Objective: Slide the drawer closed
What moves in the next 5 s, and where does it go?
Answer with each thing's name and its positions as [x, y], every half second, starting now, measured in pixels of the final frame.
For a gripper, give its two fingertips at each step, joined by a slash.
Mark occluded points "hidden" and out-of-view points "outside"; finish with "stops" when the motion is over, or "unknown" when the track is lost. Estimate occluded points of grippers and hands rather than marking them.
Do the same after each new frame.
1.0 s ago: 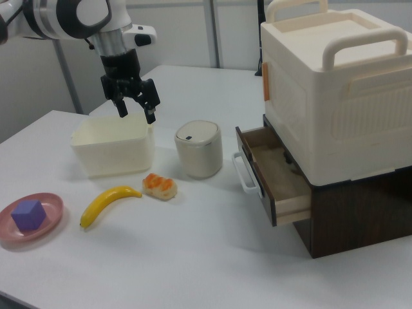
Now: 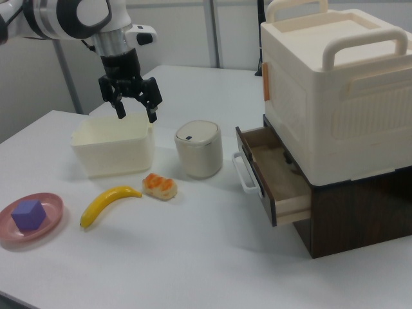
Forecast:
dark wooden drawer with white handle: [273, 173] [273, 173] [273, 173] [273, 173] [273, 173] [278, 172] [285, 170] [293, 169] [300, 167] stops
gripper: [153, 121]/[125, 118] [149, 124]/[131, 123] [141, 126]/[141, 126] [154, 142]/[154, 142] [196, 169]/[196, 169] [227, 181]/[227, 181] [249, 189]/[249, 189] [261, 189]/[261, 189] [276, 187]/[276, 187] [279, 188]/[279, 188] [271, 185]/[271, 184]

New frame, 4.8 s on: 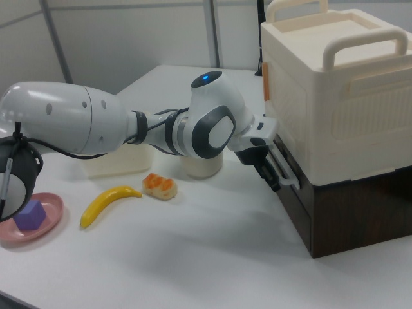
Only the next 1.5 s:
gripper: [278, 189]/[278, 188] [230, 172]/[229, 171] [160, 137]/[156, 136] [136, 125]/[116, 122]

